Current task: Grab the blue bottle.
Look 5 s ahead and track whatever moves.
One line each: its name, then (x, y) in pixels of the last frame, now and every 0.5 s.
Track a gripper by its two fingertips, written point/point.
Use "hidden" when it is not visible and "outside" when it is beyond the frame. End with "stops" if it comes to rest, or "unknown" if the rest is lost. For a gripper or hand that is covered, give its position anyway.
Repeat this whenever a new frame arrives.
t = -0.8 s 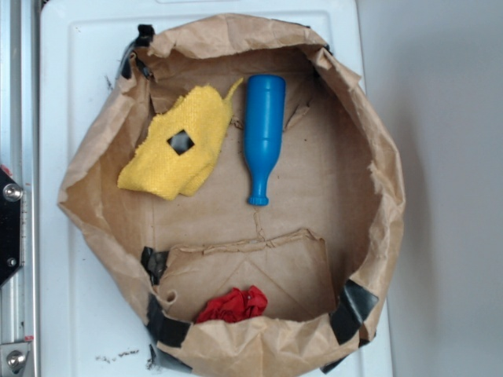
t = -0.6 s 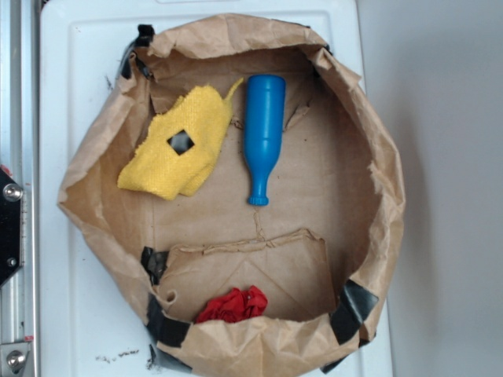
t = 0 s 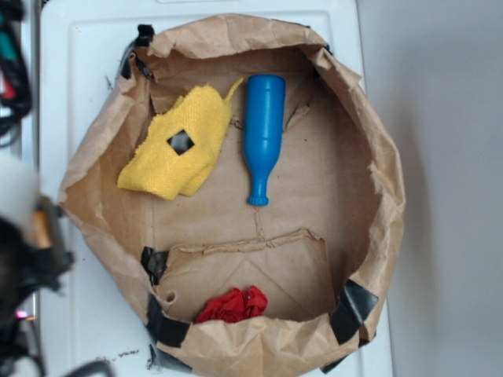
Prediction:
black robot gripper: outside (195, 334)/(147, 260) (284, 278)/(234, 204) (284, 278)/(234, 204) (284, 267)/(238, 196) (297, 248)/(256, 187) (305, 237)/(267, 181) (295, 222)/(256, 167) (287, 201)/(242, 142) (288, 192)/(242, 134) (286, 196)/(246, 146)

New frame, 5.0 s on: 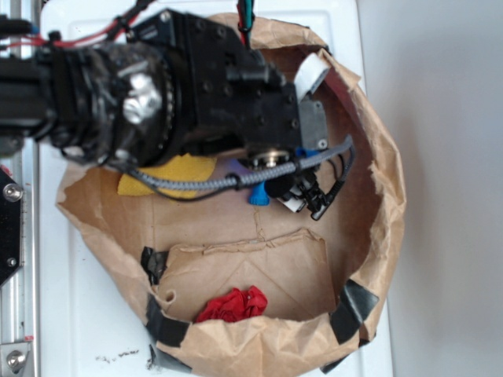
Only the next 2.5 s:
blue plastic bottle: (264, 135) (271, 138) (285, 141) (290, 142) (284, 141) (278, 140)
black robot gripper: (286, 196)/(246, 146) (289, 200)/(256, 155) (285, 192)/(262, 163) (282, 186)/(263, 167) (265, 191)/(244, 169) (248, 196)/(226, 172)

